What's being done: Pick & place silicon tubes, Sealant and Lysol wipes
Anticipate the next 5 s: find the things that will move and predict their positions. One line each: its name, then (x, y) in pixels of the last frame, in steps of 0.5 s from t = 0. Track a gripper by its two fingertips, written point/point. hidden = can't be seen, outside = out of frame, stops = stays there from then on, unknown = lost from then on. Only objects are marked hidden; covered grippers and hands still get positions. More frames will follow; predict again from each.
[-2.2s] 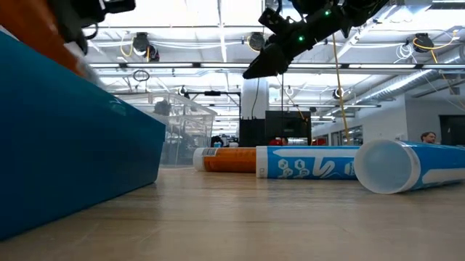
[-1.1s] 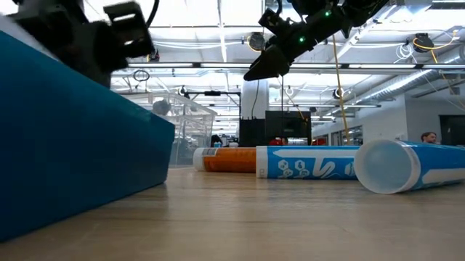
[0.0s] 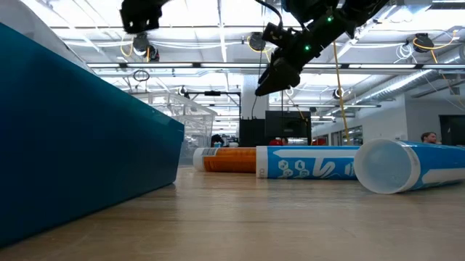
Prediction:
orange sealant tube: (251, 160) (251, 160) (254, 160) (258, 160) (263, 160) (263, 159) (262, 159) (258, 153) (250, 118) (252, 115) (254, 111)
robot's left gripper: outside (193, 39)/(181, 18) (186, 69)/(178, 52) (187, 67)/(178, 49) (187, 66)/(179, 47) stops
robot's right gripper: (259, 94)/(262, 84) (251, 90)/(256, 92) (241, 140)/(247, 136) (286, 145)/(289, 140) (290, 160)/(294, 151) (297, 165)/(301, 156) (297, 170)/(301, 164) (293, 167)/(296, 162) (279, 126)/(281, 121) (282, 129)/(285, 125) (282, 126)/(287, 122)

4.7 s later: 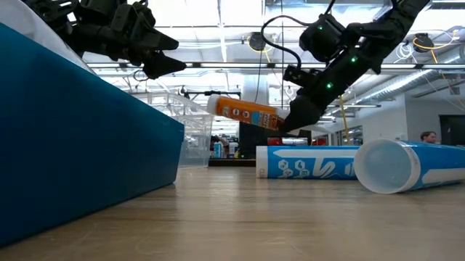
orange sealant tube: (254, 115) (254, 109) (253, 104) (249, 96) (248, 88) (250, 79) (251, 70) (254, 69) (259, 75) (256, 70) (247, 58)
robot's right gripper: (283, 127)/(287, 123) (278, 122)/(284, 118) (275, 119)/(281, 116) (273, 114)/(275, 115) (275, 108)/(274, 113) (280, 89)/(273, 98) (281, 89)/(273, 98) (276, 94)/(271, 102) (270, 99)/(276, 99) (275, 99)/(284, 99) (266, 93)/(270, 94)

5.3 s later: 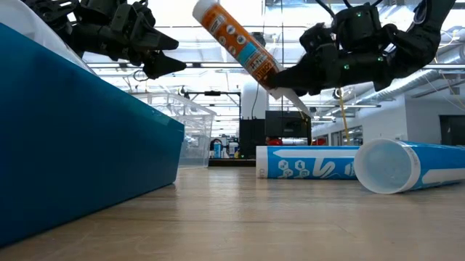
orange sealant tube: (242, 50) (242, 49) (242, 49) (244, 47) (244, 46) (229, 48) (206, 51) (178, 43) (165, 32) (151, 23) (136, 3)
robot's left gripper: (187, 66)/(179, 46) (189, 57)/(181, 37) (203, 51)/(192, 32) (234, 40)/(233, 23) (243, 34)/(243, 20) (242, 34)/(243, 27) (210, 34)/(209, 39) (192, 43)/(186, 61) outside/(167, 13) outside/(157, 1) outside
robot's right gripper: (266, 79)/(264, 84) (266, 78)/(263, 82) (266, 78)/(264, 82) (266, 78)/(264, 82) (266, 78)/(264, 82) (267, 77)/(263, 85) (266, 90)/(267, 96) (266, 91)/(267, 97) (266, 92)/(267, 97) (266, 91)/(268, 97) (266, 97)/(275, 100)

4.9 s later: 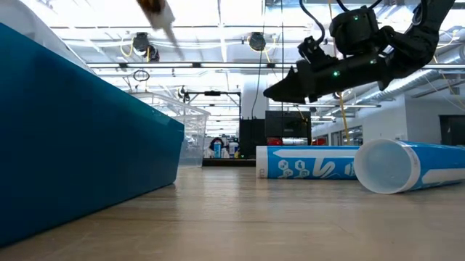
orange sealant tube: (144, 3) (106, 2) (69, 1) (61, 7) (54, 25) (54, 45) hidden hidden hidden hidden hidden
robot's left gripper: outside outside outside (55, 23)/(77, 5) (47, 42)/(71, 32) (11, 65)/(43, 60) (66, 59)/(74, 37) (155, 10)/(157, 1) (151, 23)/(147, 14) (148, 21)/(138, 11) (151, 34)/(144, 22)
robot's right gripper: (265, 94)/(273, 98) (266, 98)/(275, 102) (267, 101)/(276, 104) (268, 103)/(276, 106) (272, 106)/(280, 109) (273, 106)/(281, 108) (273, 106)/(281, 108) (272, 103)/(280, 106) (272, 103)/(280, 105) (290, 95)/(299, 97) (367, 108)/(389, 103)

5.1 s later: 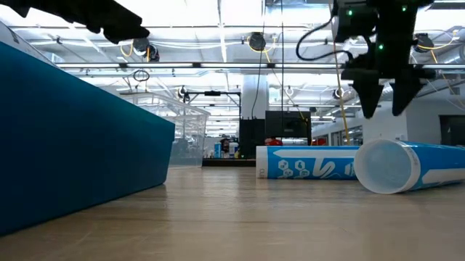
robot's left gripper: (151, 35)/(144, 24) (162, 38)/(156, 32) (166, 35)/(161, 33) stops
robot's right gripper: (372, 114)/(398, 110) (409, 142)/(444, 135) (415, 157)/(452, 150) (404, 167)/(441, 163) (404, 172)/(440, 168) (388, 169)/(421, 166) (386, 166)/(418, 163) (377, 165)/(408, 162) (368, 164)/(396, 164) (381, 171)/(414, 173) (412, 174)/(450, 170)

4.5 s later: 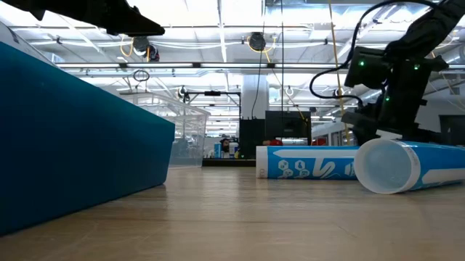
robot's right gripper: (381, 171)/(414, 173) (412, 174)/(450, 170) (389, 166)/(422, 163) (366, 153)/(394, 149) (330, 132)/(353, 133) (300, 107)/(318, 110) (348, 126)/(366, 119) (400, 159)/(423, 146) (389, 170)/(413, 161) (391, 170)/(407, 165) (360, 165)/(373, 162)

